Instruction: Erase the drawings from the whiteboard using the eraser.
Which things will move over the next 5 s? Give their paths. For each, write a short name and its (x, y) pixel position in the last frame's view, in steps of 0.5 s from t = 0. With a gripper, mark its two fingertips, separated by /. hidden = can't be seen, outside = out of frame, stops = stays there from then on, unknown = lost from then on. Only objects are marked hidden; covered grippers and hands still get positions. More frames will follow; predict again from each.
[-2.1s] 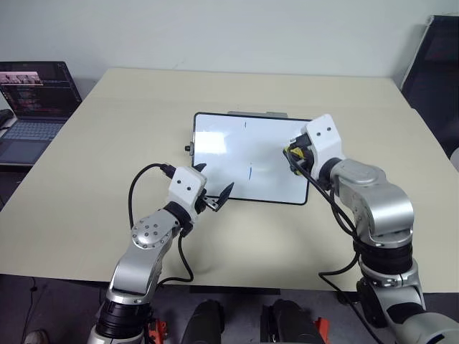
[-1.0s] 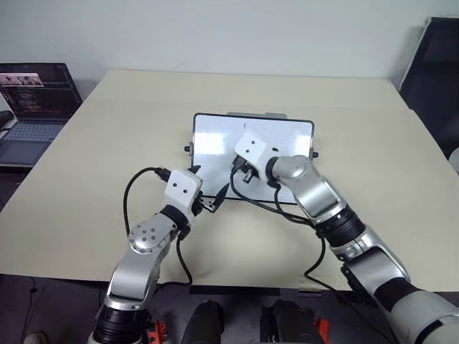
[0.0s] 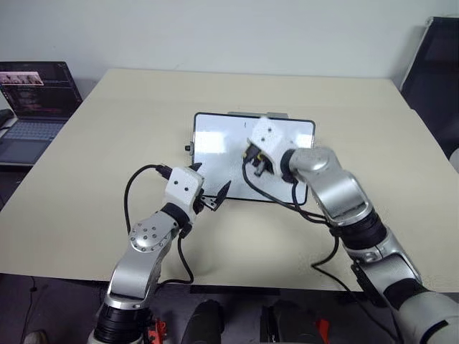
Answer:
yellow and black eraser: (257, 157) (246, 163) (257, 183) (248, 144) (248, 129) (249, 135) (250, 143) (255, 145) (259, 133) (260, 140) (266, 138)
right gripper: (250, 161)/(263, 152) (240, 166)/(252, 158) (250, 186)/(263, 178) (241, 148)/(254, 139) (241, 133)/(254, 124) (243, 138)/(256, 130) (244, 146)/(257, 138) (249, 148)/(262, 140) (252, 137)/(265, 128) (253, 143)/(266, 135) (259, 142)/(272, 133)

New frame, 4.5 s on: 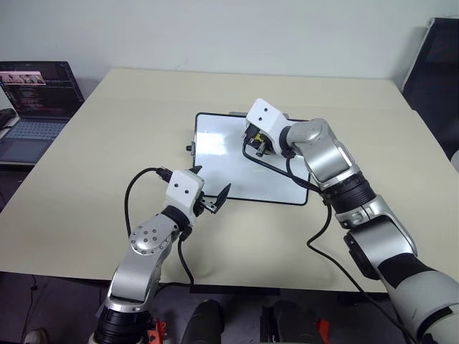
yellow and black eraser: (260, 140) (266, 138) (272, 137) (269, 136) (265, 131) (263, 133) (259, 133) (257, 128) (249, 130) (251, 127) (256, 126)
right gripper: (253, 143)/(266, 135) (259, 142)/(272, 133) (266, 141)/(278, 131) (263, 140)/(275, 130) (259, 135)/(271, 126) (256, 138)/(268, 128) (252, 137)/(265, 128) (250, 133)/(263, 123) (242, 134)/(255, 125) (245, 131)/(257, 122) (250, 131)/(262, 121)

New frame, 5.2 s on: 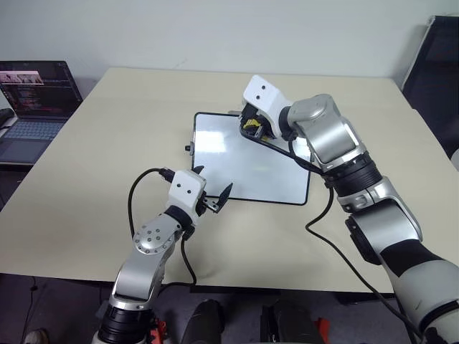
yellow and black eraser: (255, 128) (255, 129) (255, 129) (256, 134) (257, 144) (258, 143) (256, 135) (255, 132) (257, 136) (262, 149) (281, 164)
right gripper: (249, 133)/(261, 123) (249, 133)/(261, 124) (249, 134)/(261, 124) (250, 138)/(262, 128) (251, 146)/(262, 136) (251, 145)/(263, 135) (250, 137)/(261, 127) (248, 134)/(260, 124) (251, 139)/(262, 129) (255, 151)/(267, 141) (272, 165)/(286, 157)

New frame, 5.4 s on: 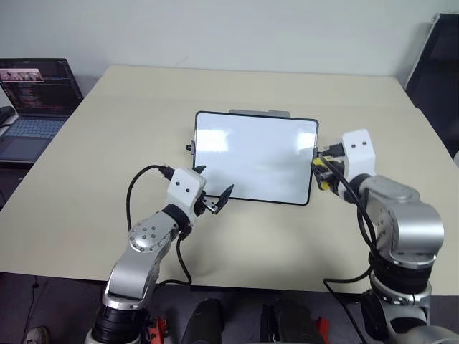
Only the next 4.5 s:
yellow and black eraser: (323, 174) (340, 195) (352, 210) (352, 223) (349, 224) (345, 221) (351, 223) (353, 224) stops
left gripper: (206, 166)/(234, 184) (221, 185)/(244, 209) (245, 204)/(260, 238) (242, 193)/(247, 230) (249, 198)/(250, 236) (249, 198)/(251, 236) (249, 198)/(250, 236) (249, 192)/(252, 229) (233, 170)/(249, 199) (172, 176)/(204, 186)
right gripper: (315, 173)/(331, 168) (330, 194)/(348, 190) (341, 211)/(360, 206) (341, 218)/(359, 215) (338, 219)/(356, 216) (333, 215)/(352, 213) (339, 217)/(359, 214) (336, 212)/(365, 207) (331, 193)/(370, 188) (351, 187)/(392, 187)

